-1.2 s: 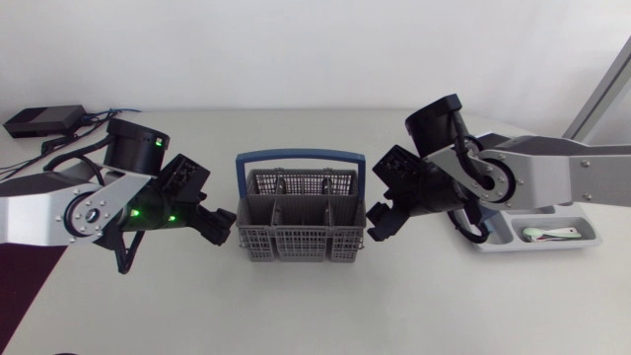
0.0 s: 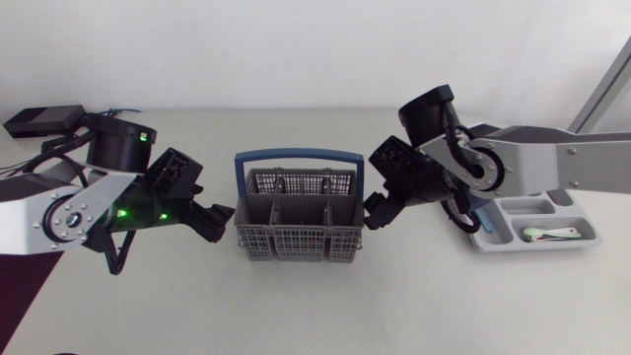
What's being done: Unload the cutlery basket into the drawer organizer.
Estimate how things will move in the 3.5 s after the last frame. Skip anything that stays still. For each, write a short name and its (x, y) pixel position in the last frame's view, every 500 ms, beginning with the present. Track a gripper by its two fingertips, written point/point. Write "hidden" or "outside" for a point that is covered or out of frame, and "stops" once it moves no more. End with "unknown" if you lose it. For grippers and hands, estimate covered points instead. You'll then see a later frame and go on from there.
robot's left gripper: (201, 188)/(235, 213) (152, 170)/(193, 191) (131, 169)/(177, 188) (115, 173)/(165, 189) (99, 172)/(153, 188) (99, 180)/(153, 195) (98, 195)/(152, 208) (87, 210)/(142, 218)
robot's right gripper: (366, 209)/(386, 189) (400, 200)/(432, 175) (443, 196)/(488, 170) (478, 188)/(534, 168) (497, 198)/(559, 182) (498, 211)/(559, 205) (496, 220)/(552, 220) (496, 220)/(552, 219)

